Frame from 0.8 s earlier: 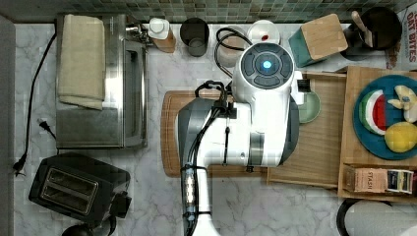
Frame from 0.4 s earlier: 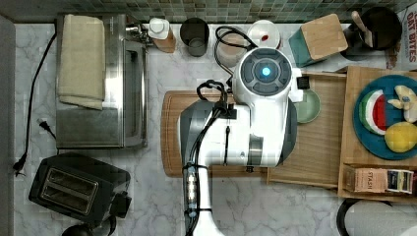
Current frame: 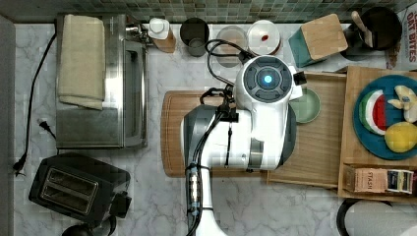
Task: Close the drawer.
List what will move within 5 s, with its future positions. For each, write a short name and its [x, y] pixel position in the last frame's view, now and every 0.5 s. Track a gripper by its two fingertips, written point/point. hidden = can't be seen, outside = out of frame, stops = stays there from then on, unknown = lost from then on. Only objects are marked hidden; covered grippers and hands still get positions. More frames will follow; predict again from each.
wooden drawer with black handle: [308, 128] [308, 128] [308, 128] [308, 128] [308, 128] [308, 128] [308, 128] [313, 128] [327, 129] [358, 131] [373, 131]
small green bowl: [302, 106] [302, 106] [302, 106] [302, 106] [302, 106] [302, 106] [302, 106] [308, 106] [321, 107] hidden hidden
gripper: [251, 105]/[245, 102] [248, 108]/[242, 106] [242, 110]/[236, 109] [247, 108]/[242, 107] [247, 112]/[242, 112] [242, 116]/[237, 116] [242, 121]/[237, 121] [254, 122]/[249, 123] [266, 123]/[261, 123] [300, 124]/[294, 125] [320, 125]/[315, 125]

